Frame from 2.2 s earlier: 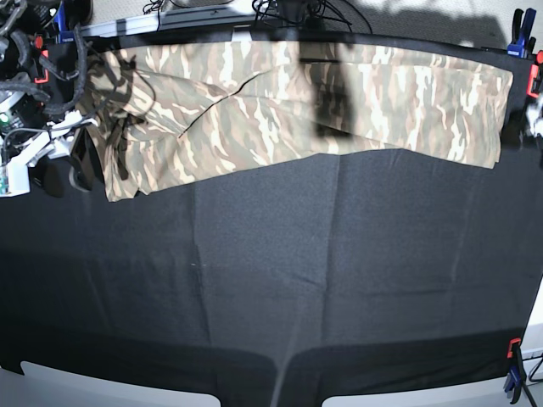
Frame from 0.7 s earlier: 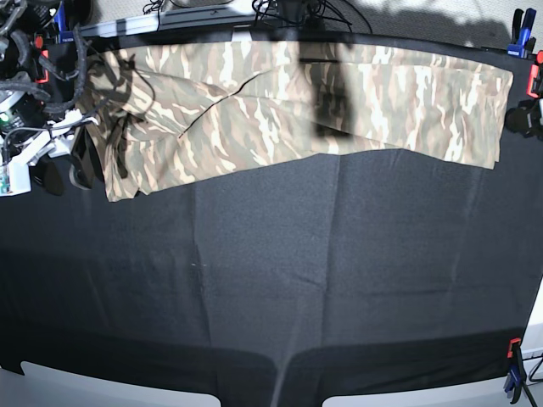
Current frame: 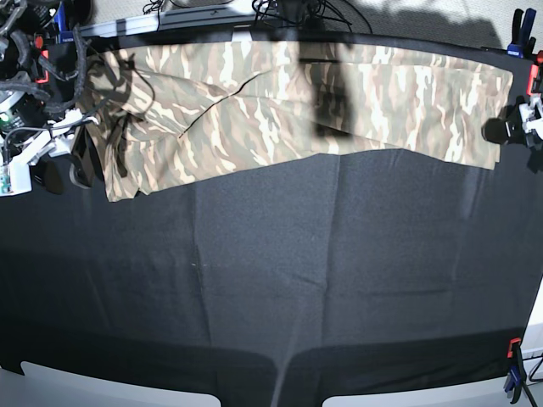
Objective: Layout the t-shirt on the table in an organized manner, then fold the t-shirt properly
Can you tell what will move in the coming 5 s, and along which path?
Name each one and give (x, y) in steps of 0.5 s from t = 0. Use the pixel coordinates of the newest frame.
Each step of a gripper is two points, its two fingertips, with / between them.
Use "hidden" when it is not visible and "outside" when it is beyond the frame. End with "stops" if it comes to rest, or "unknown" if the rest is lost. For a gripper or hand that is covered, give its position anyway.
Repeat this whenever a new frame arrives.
camouflage t-shirt: (278, 109) (278, 109) (278, 109) (278, 109) (278, 109) (278, 109) (278, 109) (280, 109) (281, 110) (266, 110) (248, 110)
robot's left gripper: (499, 117)/(485, 119) (493, 118)/(482, 121) (493, 118)/(483, 120) (493, 117)/(483, 120) (493, 117)/(483, 120) (496, 117)/(482, 115) (490, 128)/(479, 128) (480, 125)/(479, 125) (498, 121)/(497, 121) (464, 131)/(464, 131) (389, 109)/(388, 108)
robot's right gripper: (91, 179)/(65, 188) (91, 179)/(65, 188) (91, 179)/(65, 188) (91, 179)/(65, 188) (91, 179)/(65, 188) (91, 179)/(65, 188) (91, 179)/(65, 188) (91, 179)/(65, 188) (90, 180)/(65, 189) (91, 208)/(65, 218) (77, 245)/(50, 253)

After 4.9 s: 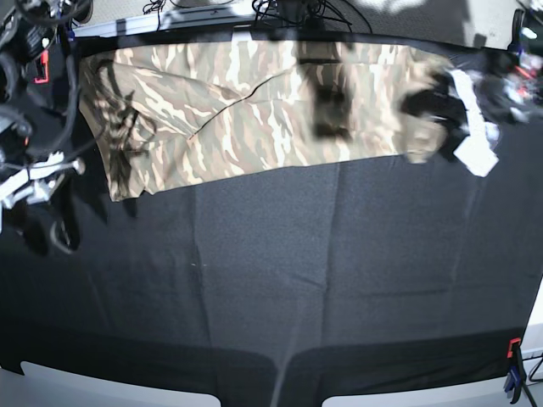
camouflage t-shirt: (250, 110) (239, 110) (231, 111) stops
robot's left gripper: (405, 108)/(404, 107) (350, 121)/(349, 120) (299, 112)/(298, 111) (286, 114)/(285, 114) (236, 94)/(225, 81) (257, 134)/(242, 117) (260, 139)/(240, 116) (260, 139)/(240, 116) (259, 167)/(239, 143) (293, 179)/(273, 155) (335, 216)/(315, 191)
robot's right gripper: (78, 243)/(51, 251) (76, 260)/(49, 268) (71, 276)/(43, 284) (70, 276)/(43, 283) (64, 273)/(36, 279) (64, 242)/(38, 248) (85, 219)/(62, 220) (82, 248)/(49, 248) (80, 226)/(46, 226) (90, 194)/(59, 197) (73, 212)/(43, 218)

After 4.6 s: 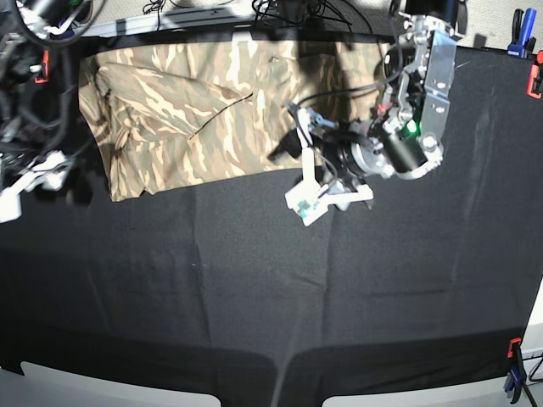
robot's left gripper: (296, 183)/(275, 159) (351, 219)/(332, 194) (396, 233)/(375, 211) (387, 230)/(365, 208) (363, 229)/(340, 207) (360, 231)/(337, 210) stops
robot's right gripper: (87, 203)/(56, 206) (83, 207)/(53, 214) (93, 179)/(66, 194) (36, 167)/(14, 171) (73, 117)/(52, 125) (111, 144)/(90, 152) (120, 144)/(99, 152) (139, 140)/(118, 147) (146, 128)/(127, 135) (161, 131)/(146, 136) (159, 132)/(158, 132)

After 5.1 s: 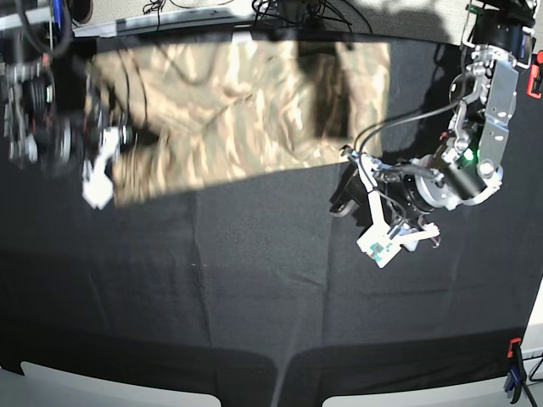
camouflage t-shirt: (231, 113) (207, 177) (182, 242) (218, 238) (233, 220) (243, 218) (254, 221) (264, 223) stops
robot's left gripper: (359, 230)/(336, 208) (360, 228)/(337, 206) (344, 212)/(321, 191) (328, 205)/(305, 184) (328, 205)/(305, 185) (328, 205)/(305, 185) (337, 207)/(314, 187) (354, 209)/(331, 189) (311, 222)/(286, 194) (213, 210)/(196, 176) (222, 243)/(207, 217)
robot's right gripper: (154, 147)/(153, 147) (123, 251)/(122, 252) (117, 291)/(116, 292) (200, 292)/(198, 292) (238, 252)/(236, 252) (294, 255)/(285, 256) (335, 279)/(321, 280) (327, 361)/(310, 371) (98, 347)/(80, 347) (1, 303)/outside (1, 302)/outside

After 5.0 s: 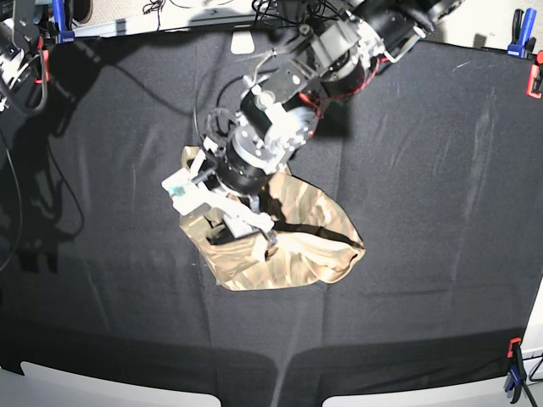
camouflage t-shirt: (264, 223) (264, 223) (264, 223) (264, 223) (264, 223) (264, 222) (267, 219) (272, 214) (270, 212) (268, 209) (269, 207)
robot's left gripper: (222, 243)/(207, 217) (222, 261)/(199, 234) (219, 236)/(200, 209) (225, 236)/(207, 210) (223, 231)/(218, 224) (240, 219)/(239, 217) (280, 171)/(279, 170) (308, 141)/(307, 140) (323, 169)/(308, 149) (244, 169)/(223, 144) (203, 148)/(184, 128)
robot's right gripper: (1, 302)/outside (2, 302)/outside (3, 304)/outside (3, 304)/outside (3, 304)/outside (3, 304)/outside (23, 304)/(7, 303) (27, 305)/(11, 304) (70, 309)/(54, 308) (198, 342)/(178, 350) (253, 330)/(235, 334)

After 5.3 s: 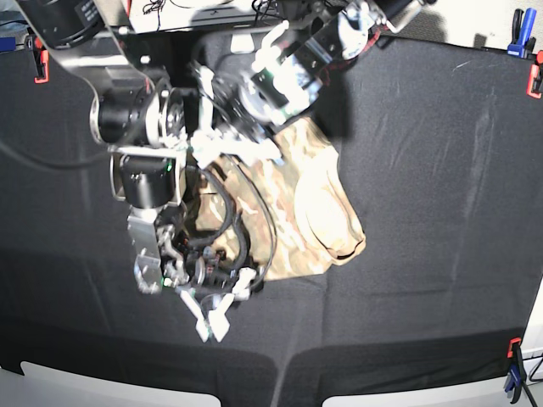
camouflage t-shirt: (269, 206) (277, 214) (294, 225) (304, 220) (300, 215) (300, 214) (305, 211) (324, 209) (335, 209) stops
robot's left gripper: (224, 156)/(206, 136) (300, 190)/(281, 175) (350, 221)/(331, 206) (388, 228)/(368, 214) (396, 226)/(376, 213) (396, 220)/(376, 207) (401, 242)/(381, 228) (454, 259)/(434, 246) (451, 254)/(430, 243) (426, 268)/(402, 256) (493, 217)/(468, 211)
robot's right gripper: (258, 287)/(241, 291) (248, 278)/(232, 282) (240, 264)/(225, 266) (256, 229)/(241, 234) (283, 226)/(269, 232) (198, 283)/(181, 288) (235, 207)/(219, 214) (276, 181)/(260, 189) (281, 201)/(264, 211) (173, 245)/(154, 251) (133, 177)/(115, 184)

